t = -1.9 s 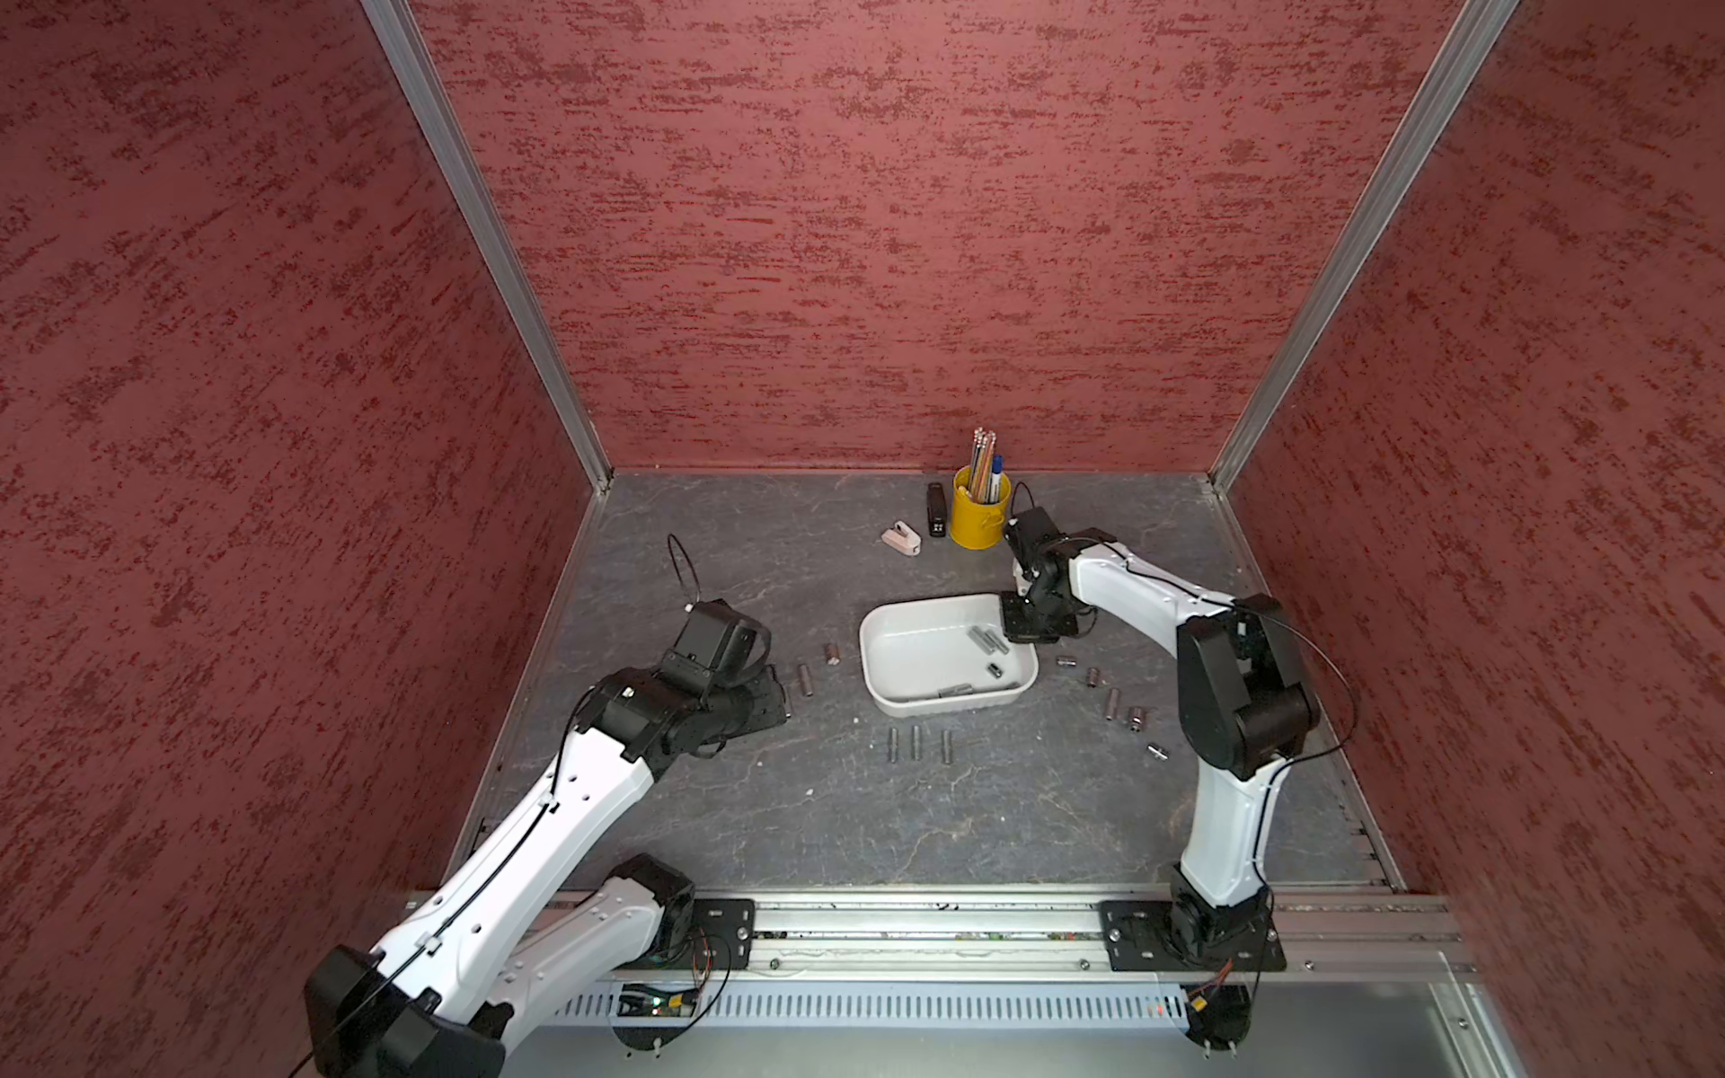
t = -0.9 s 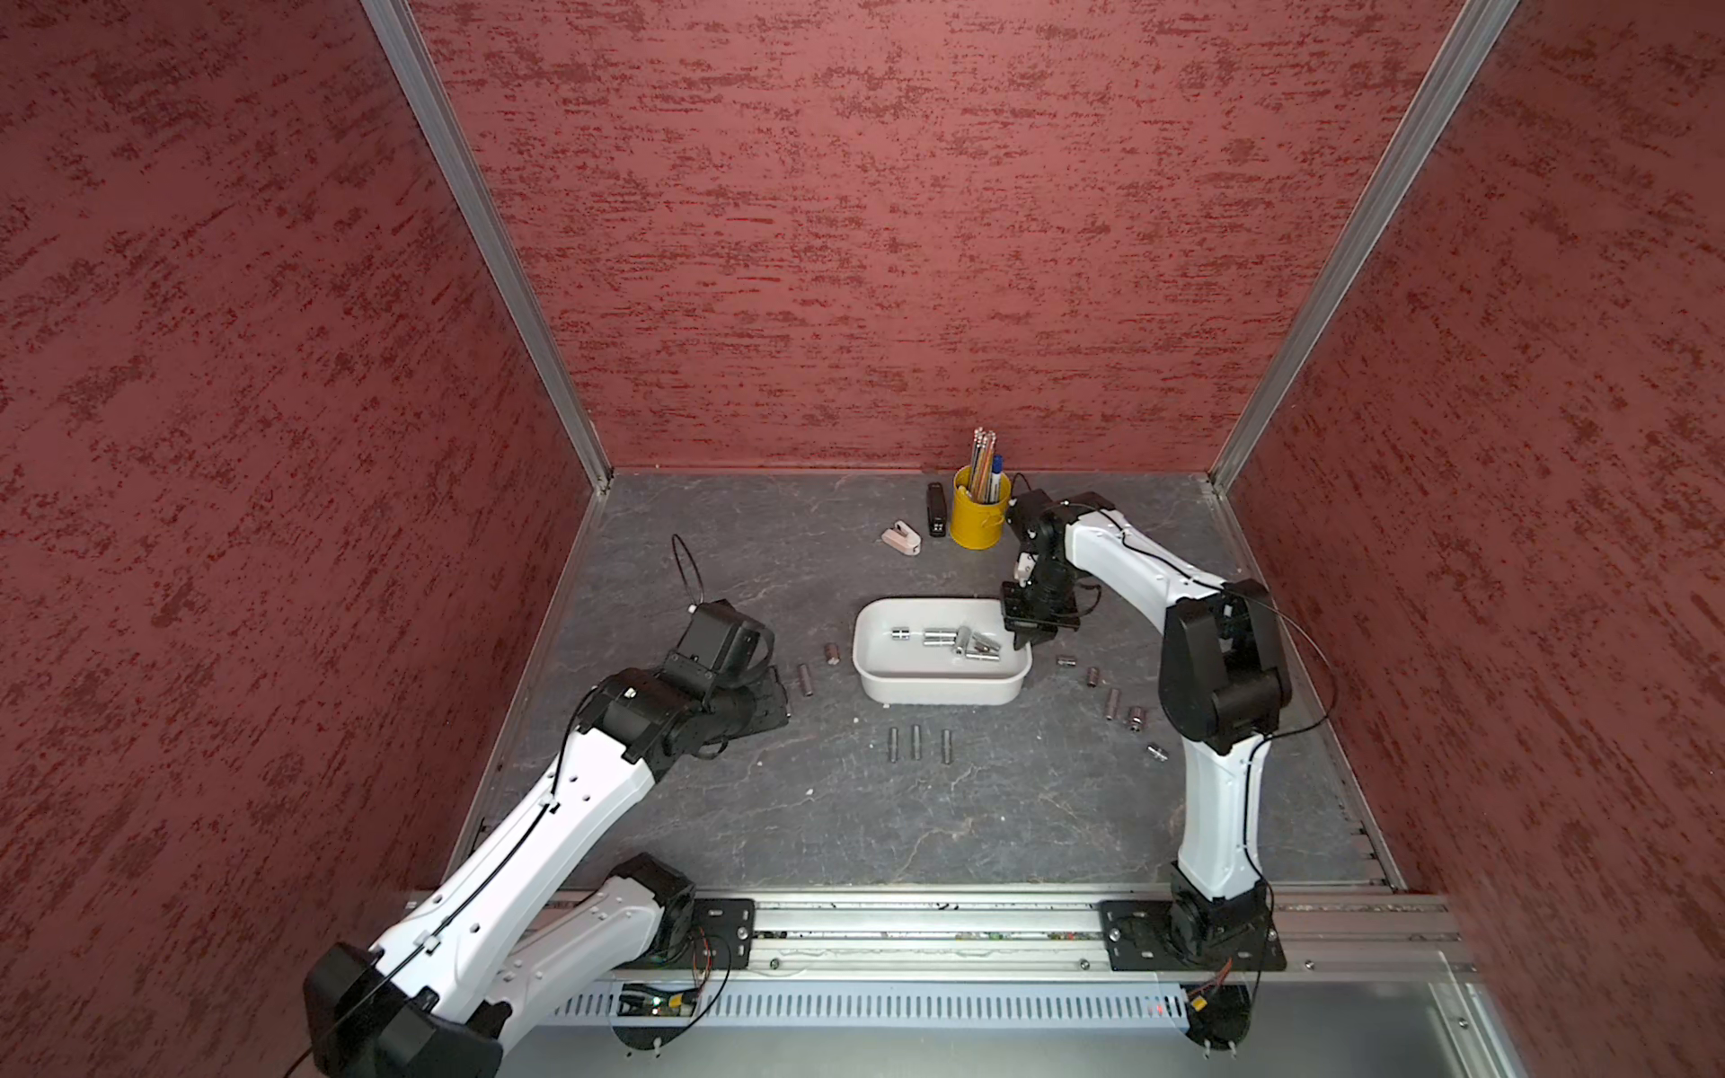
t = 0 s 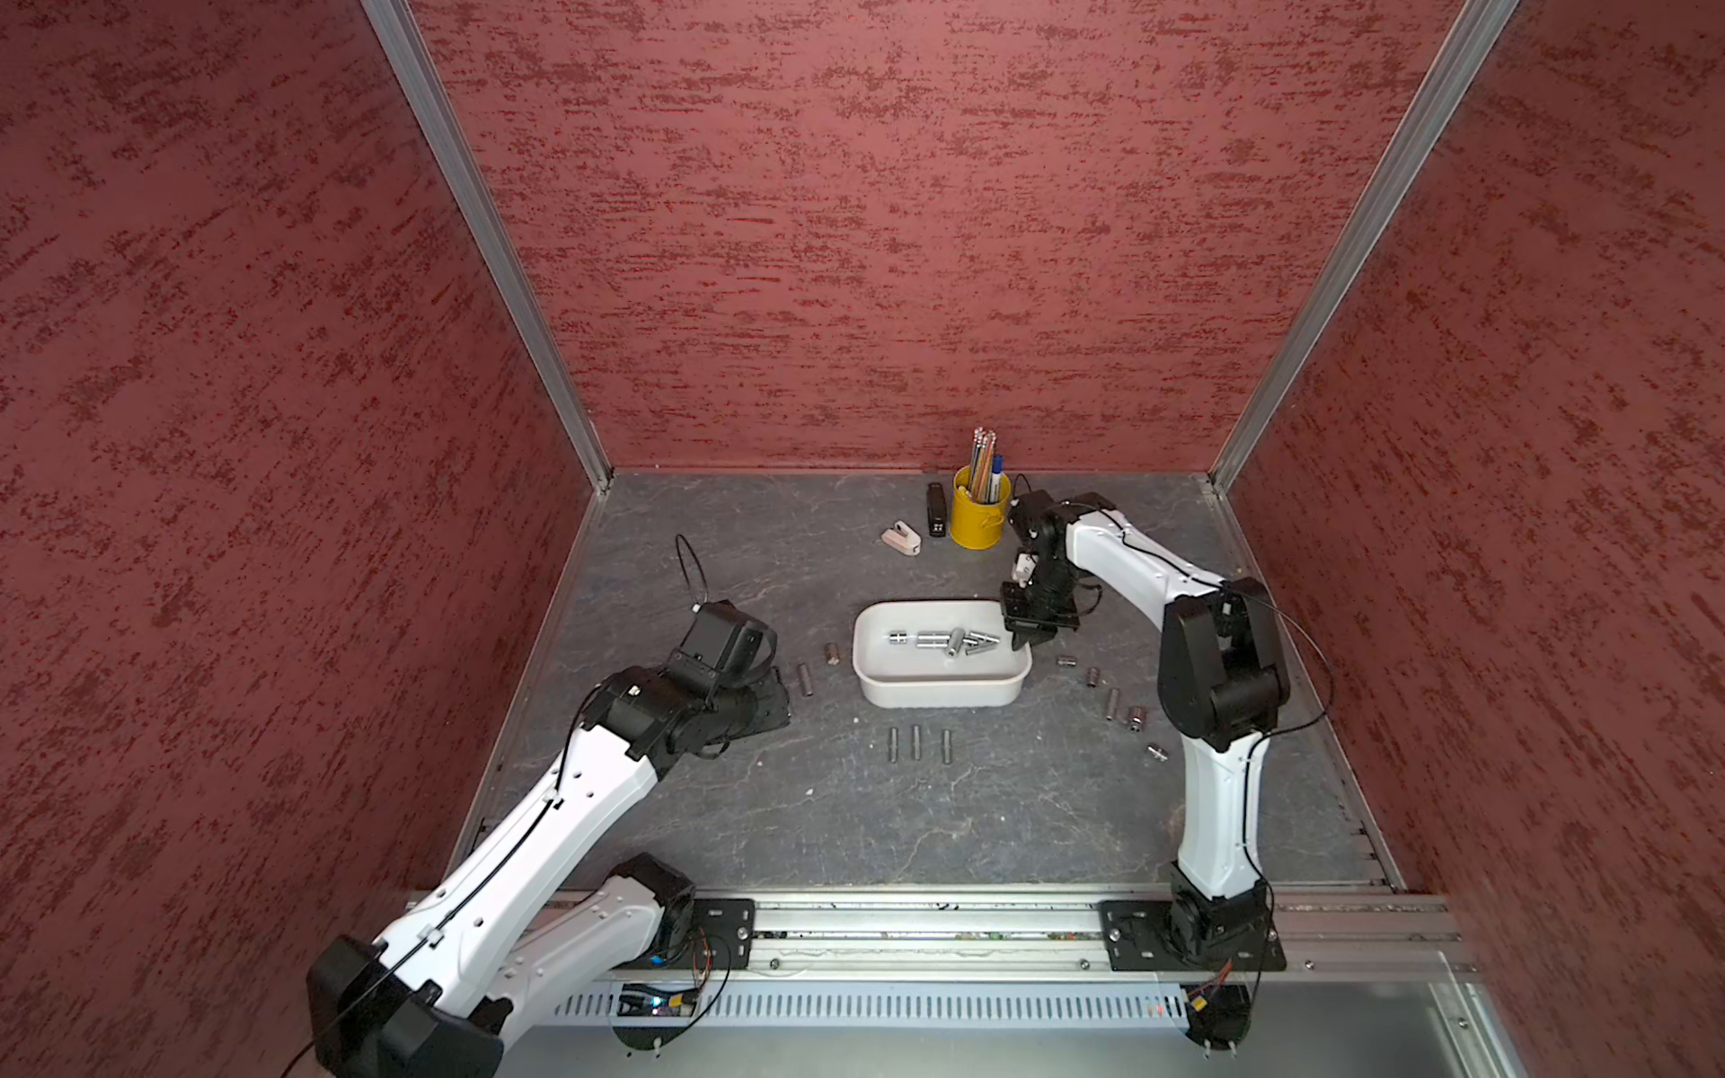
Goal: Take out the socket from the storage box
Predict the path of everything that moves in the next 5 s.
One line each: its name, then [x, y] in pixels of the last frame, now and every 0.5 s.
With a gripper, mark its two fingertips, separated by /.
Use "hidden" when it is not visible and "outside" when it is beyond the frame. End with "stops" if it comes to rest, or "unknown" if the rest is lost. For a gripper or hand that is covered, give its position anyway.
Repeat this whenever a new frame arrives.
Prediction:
robot's left gripper: [747, 709]/[786, 699] [746, 709]/[785, 699] [750, 708]/[790, 699] [868, 630]/[903, 630] [945, 613]/[966, 616] [938, 630]/[956, 633] [944, 632]/[959, 635] [945, 635]/[957, 638] [931, 609]/[944, 612] [764, 695]/[778, 692] [754, 724]/[767, 719]
robot's right gripper: [1018, 646]/[1022, 646] [1011, 636]/[1019, 637] [1010, 628]/[1029, 631] [1052, 653]/[1074, 657] [1065, 684]/[1085, 688] stops

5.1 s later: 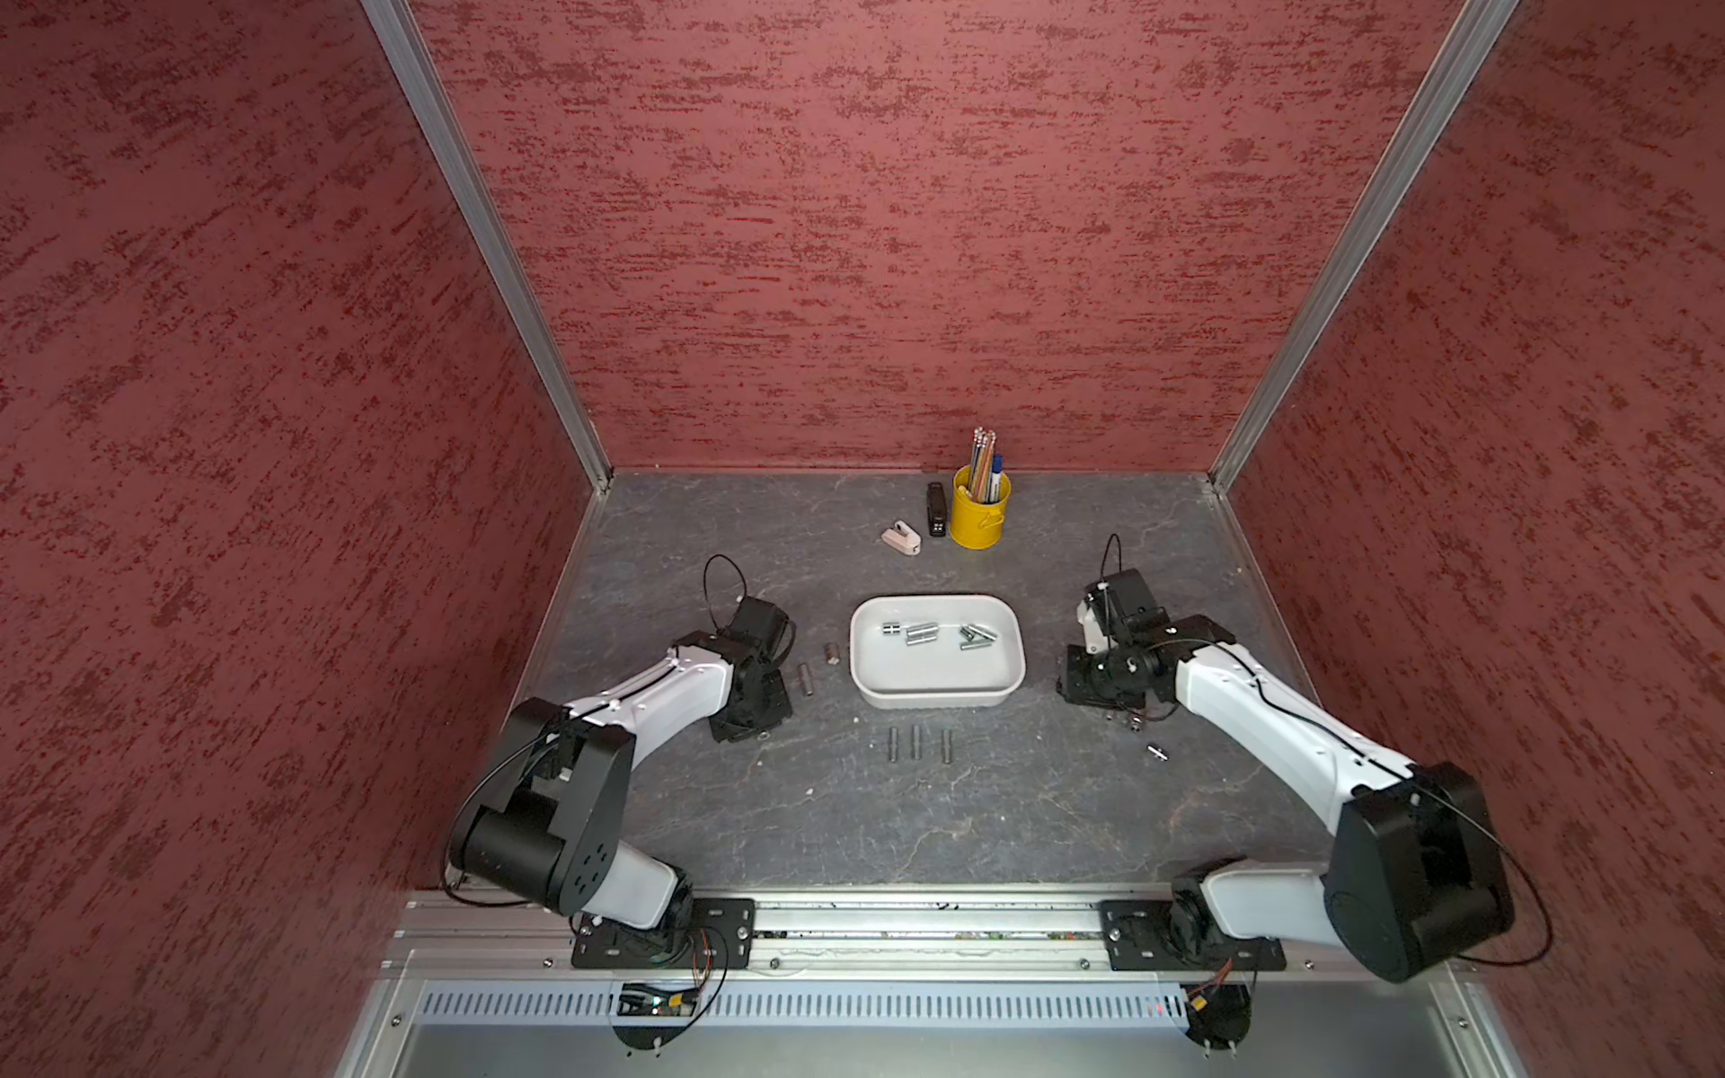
robot's left gripper: [755, 725]/[768, 720] [753, 724]/[775, 716] [745, 703]/[779, 690] [715, 719]/[753, 704] stops
robot's right gripper: [1058, 688]/[1079, 691] [1058, 689]/[1079, 692] [1030, 652]/[1051, 655] [895, 622]/[925, 619] [881, 624]/[910, 621] [880, 630]/[898, 628] [888, 621]/[903, 619] [1059, 587]/[1076, 591] [1182, 704]/[1197, 715] [1186, 722]/[1201, 734] [1176, 738]/[1196, 753]

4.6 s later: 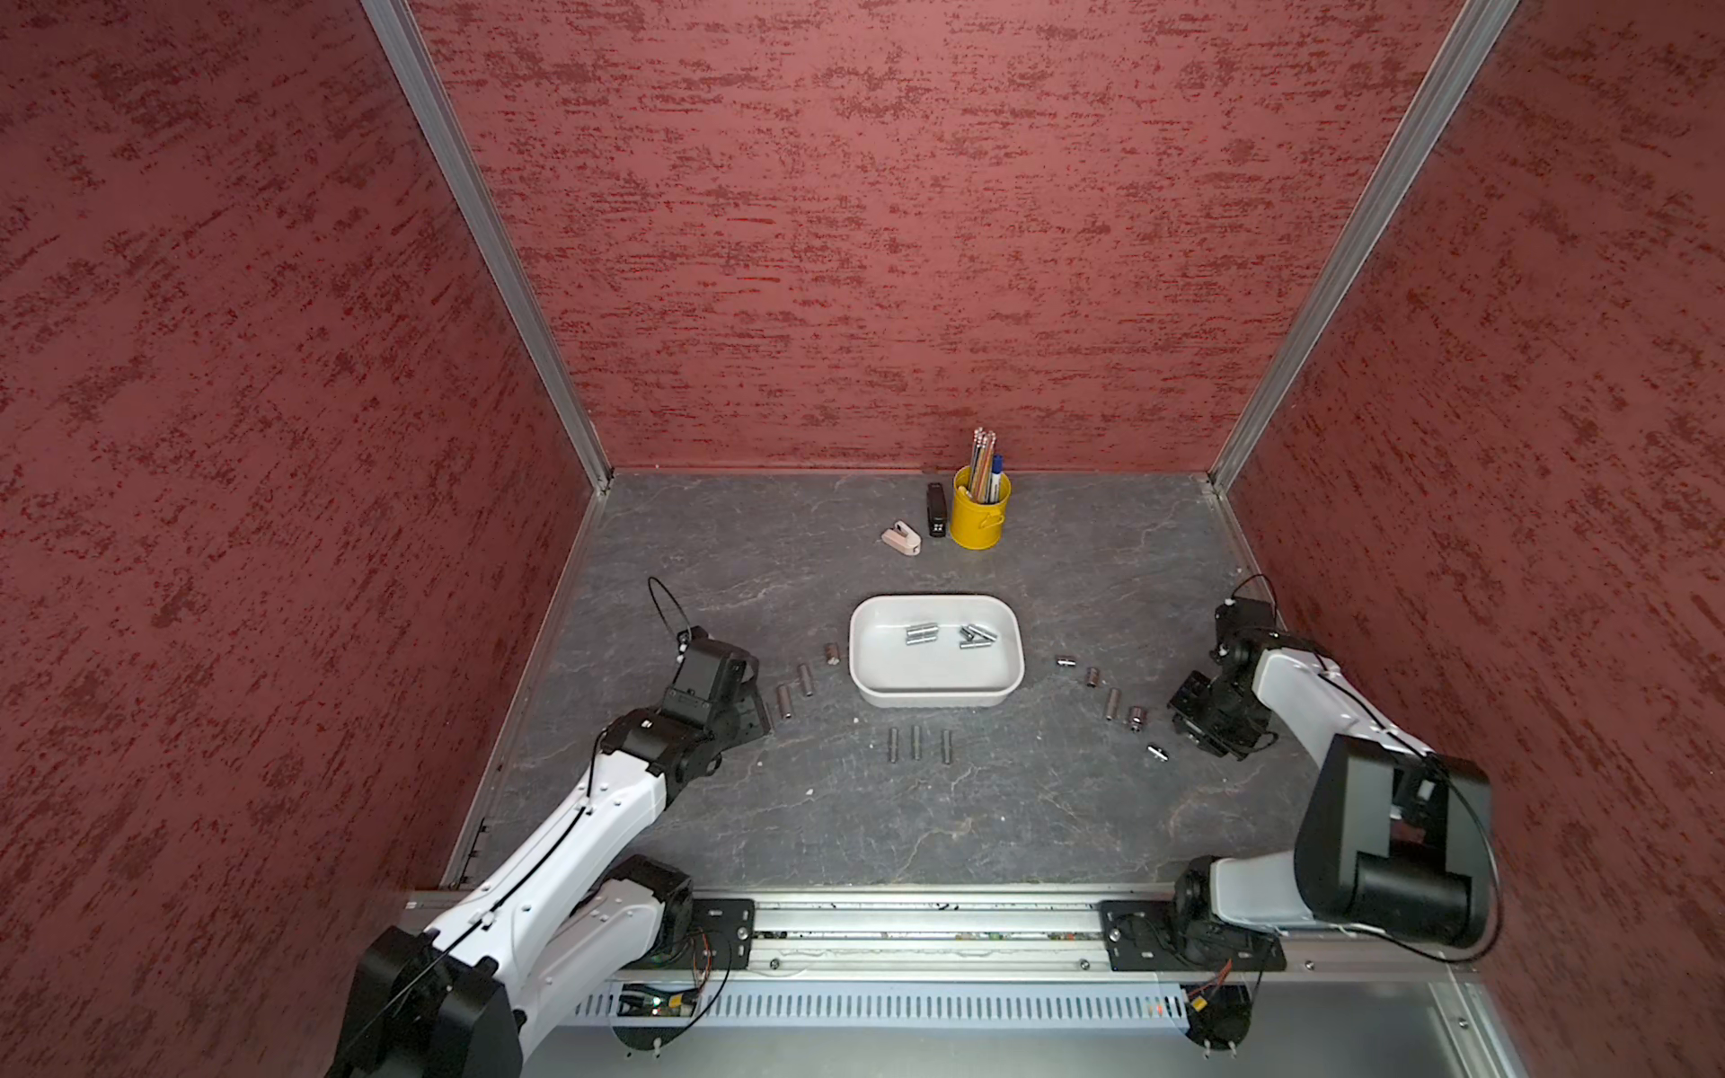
robot's left gripper: [719, 718]/[758, 704] [720, 718]/[759, 704] [720, 719]/[759, 705] [736, 714]/[772, 704] [905, 613]/[938, 621] [919, 622]/[940, 631] [916, 627]/[927, 633] [919, 623]/[930, 629] [919, 629]/[931, 635] [915, 624]/[924, 626] [777, 676]/[787, 674]
robot's right gripper: [1183, 731]/[1199, 743] [1174, 736]/[1197, 754] [1170, 730]/[1202, 755] [1175, 697]/[1206, 719] [1147, 681]/[1181, 698] [1136, 678]/[1169, 694] [1130, 679]/[1162, 695] stops

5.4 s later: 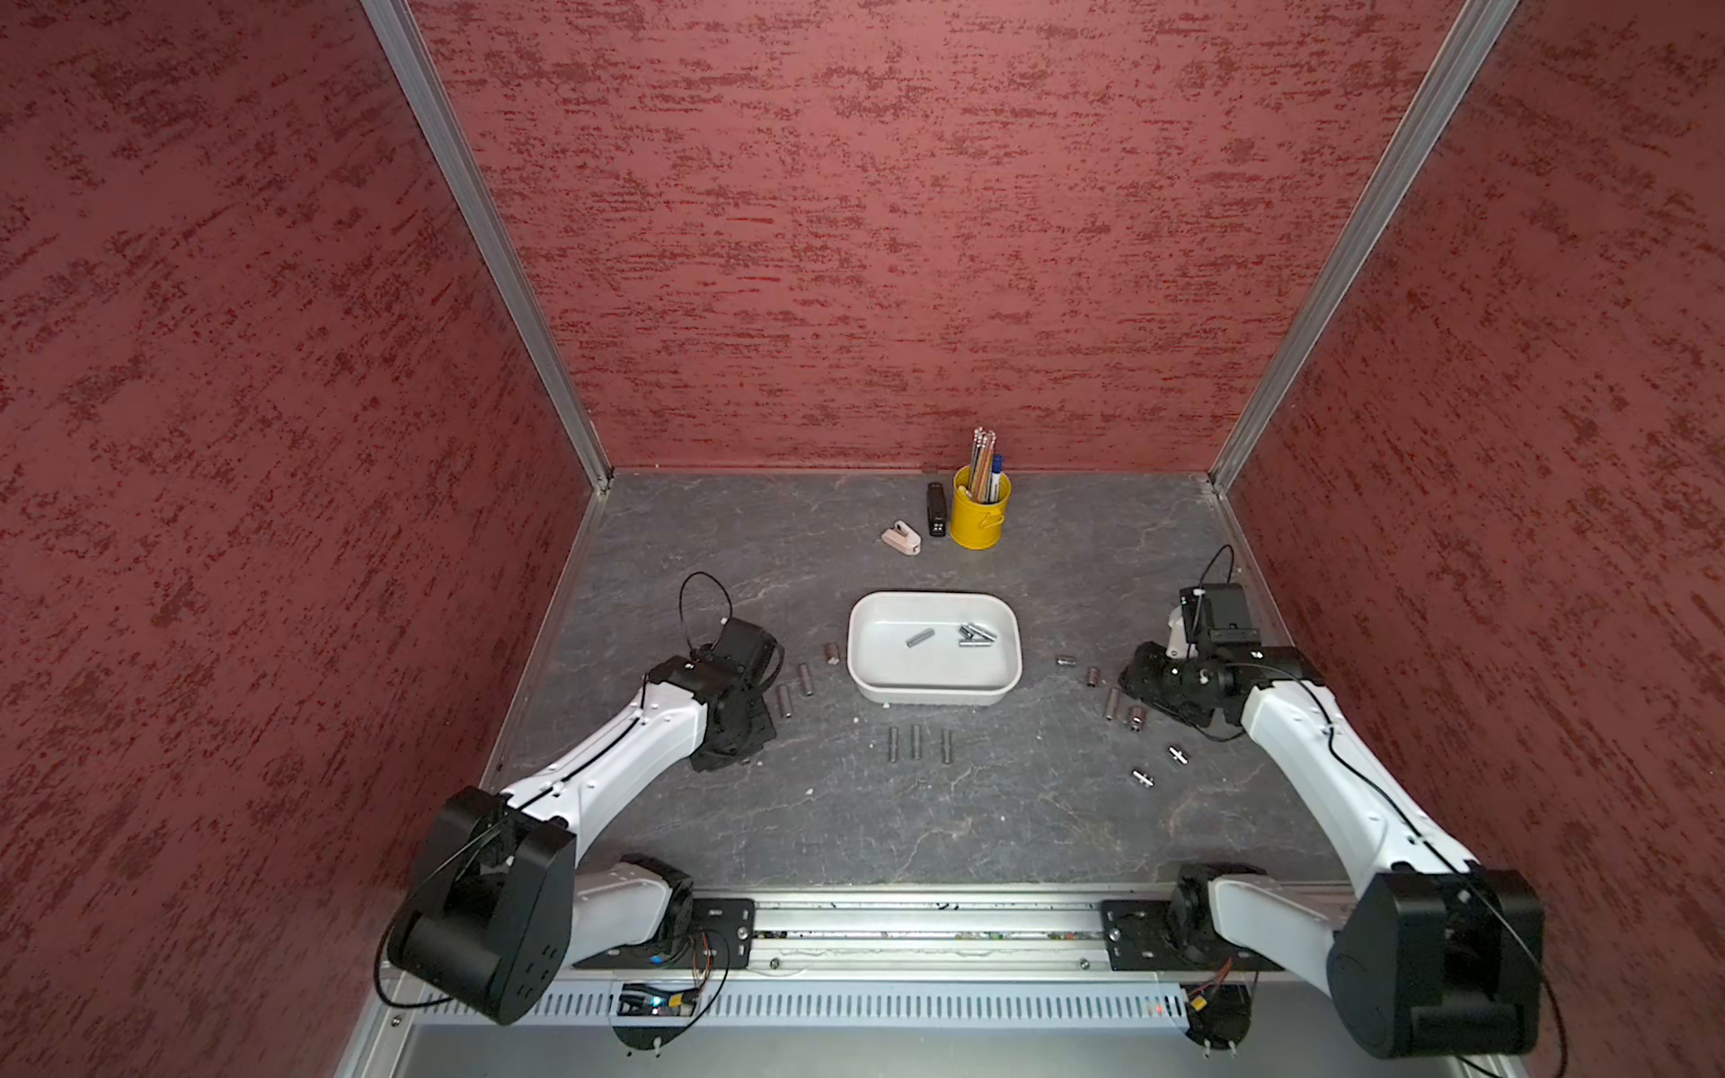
robot's left gripper: [736, 747]/[746, 743] [738, 742]/[748, 737] [734, 743]/[755, 733] [730, 700]/[763, 684] [754, 700]/[783, 689] stops
robot's right gripper: [1119, 679]/[1150, 695] [1119, 679]/[1149, 695] [1117, 680]/[1147, 696] [1041, 616]/[1070, 619] [908, 627]/[926, 606] [908, 646]/[916, 624] [918, 640]/[925, 618] [917, 639]/[921, 628] [920, 632]/[924, 629] [981, 660]/[987, 659] [969, 750]/[975, 750]

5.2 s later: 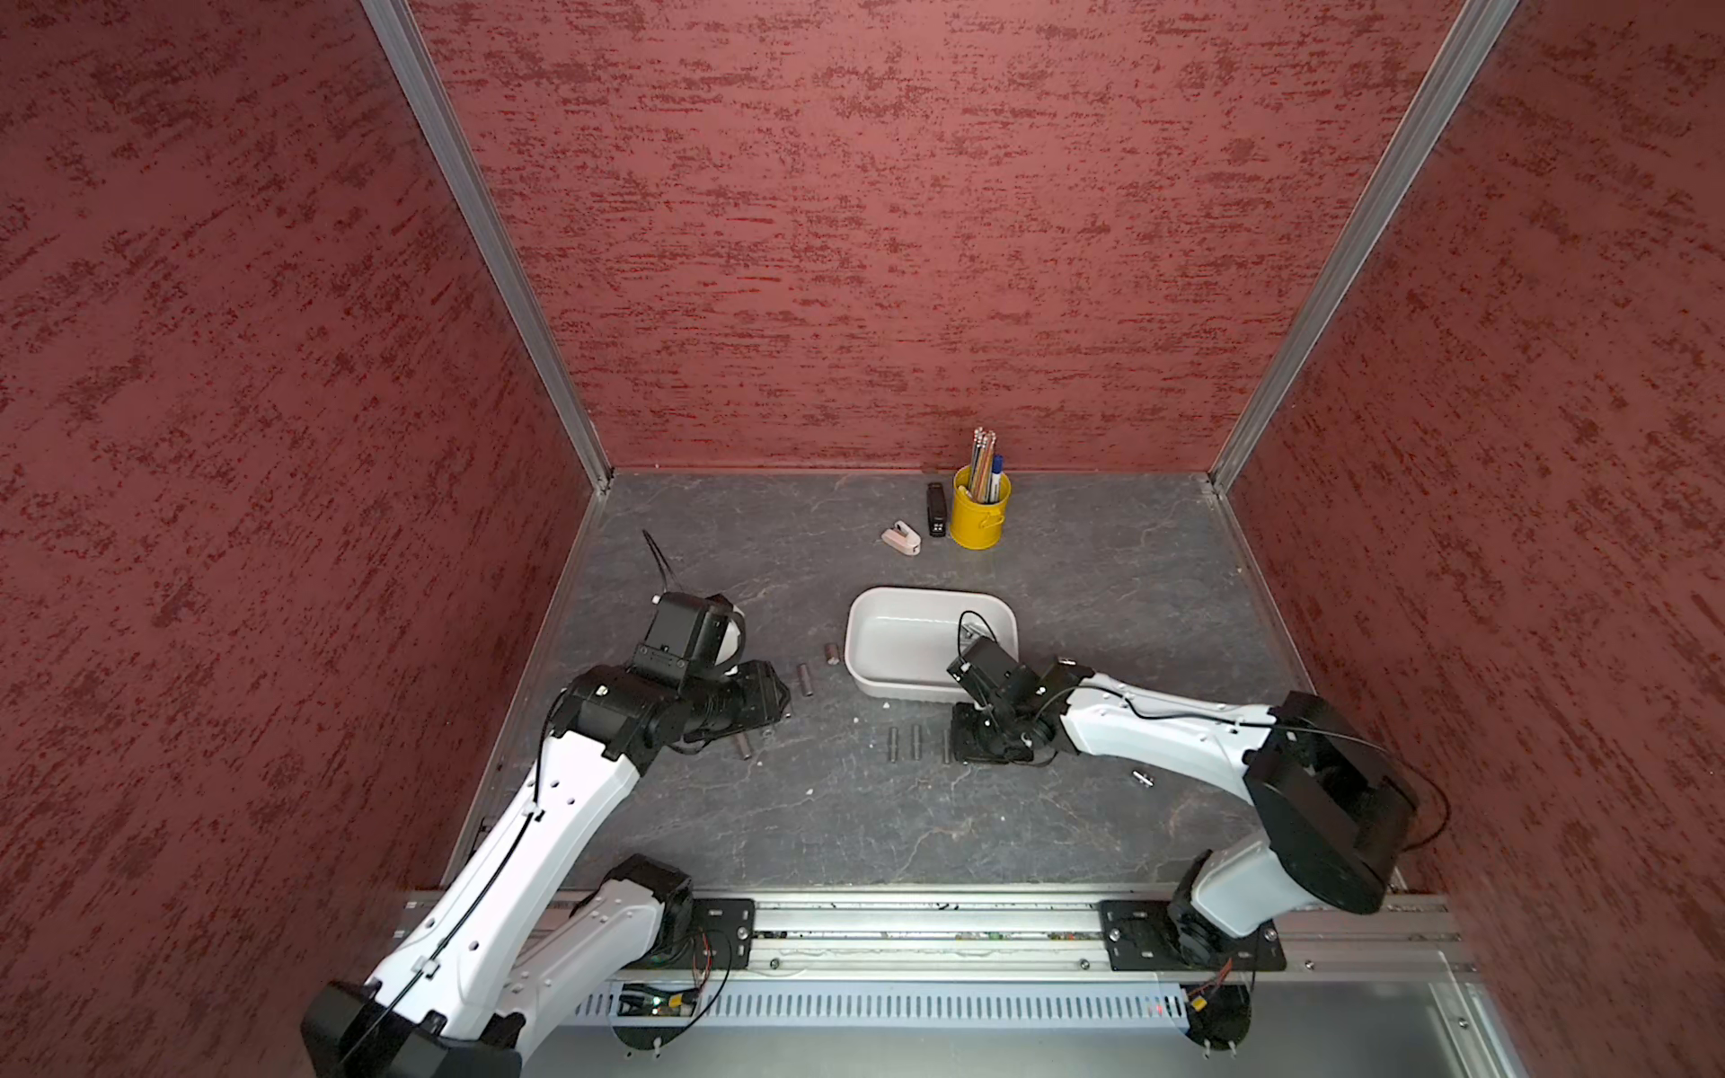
robot's left gripper: [755, 706]/[789, 697] [756, 705]/[790, 696] [755, 705]/[790, 695] [755, 706]/[791, 696] [861, 613]/[895, 617] [939, 611]/[971, 620] [944, 623]/[975, 630] [948, 624]/[974, 631] [950, 625]/[971, 631] [952, 626]/[964, 630] [942, 614]/[954, 618]
robot's right gripper: [960, 747]/[966, 747] [964, 750]/[970, 750] [963, 748]/[975, 750] [969, 740]/[987, 742] [1053, 685]/[1076, 687] [1070, 703]/[1095, 706] [1065, 705]/[1090, 708] stops

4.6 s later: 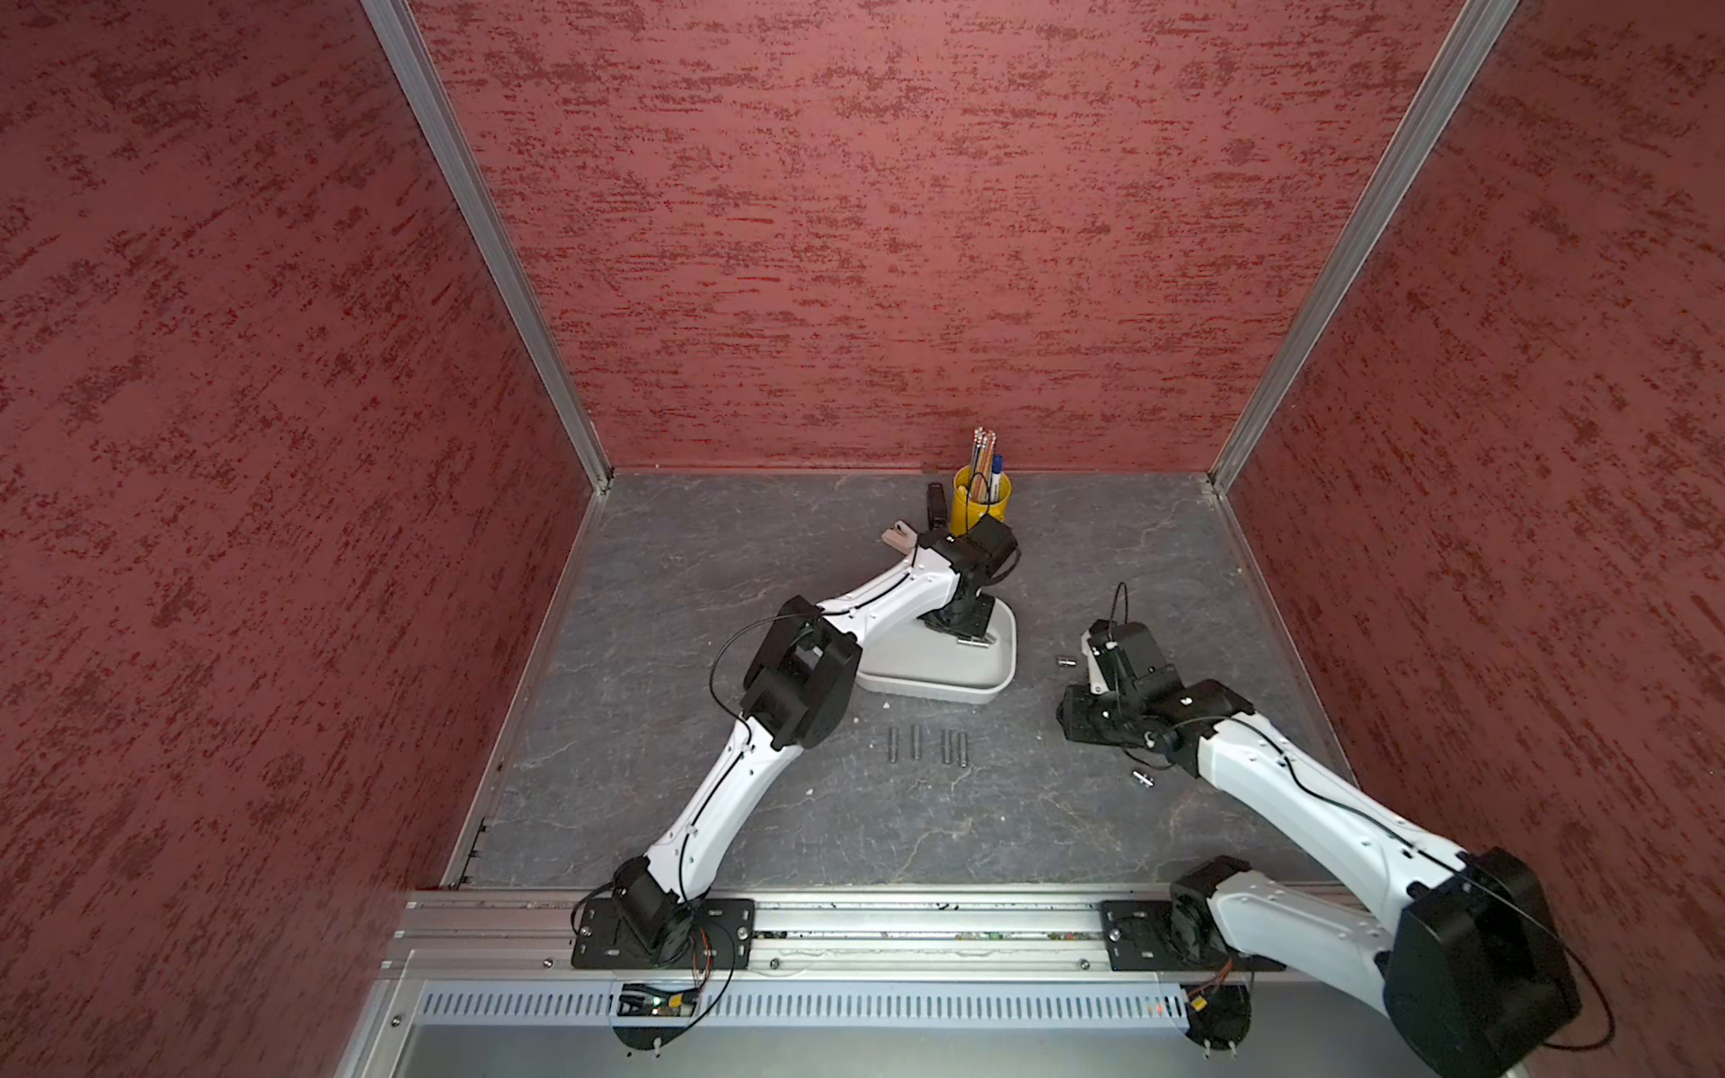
robot's left gripper: [951, 626]/[963, 630] [929, 613]/[942, 616] [737, 706]/[751, 702] [700, 758]/[712, 749] [704, 756]/[721, 744] [703, 756]/[725, 740] [700, 723]/[723, 706] [724, 692]/[750, 680] stops
robot's right gripper: [1059, 714]/[1084, 716] [1059, 714]/[1084, 716] [1058, 711]/[1082, 714] [1057, 711]/[1082, 714] [1056, 713]/[1080, 716] [1054, 714]/[1079, 717] [1052, 712]/[1075, 714] [985, 630]/[1000, 628] [968, 622]/[982, 619] stops

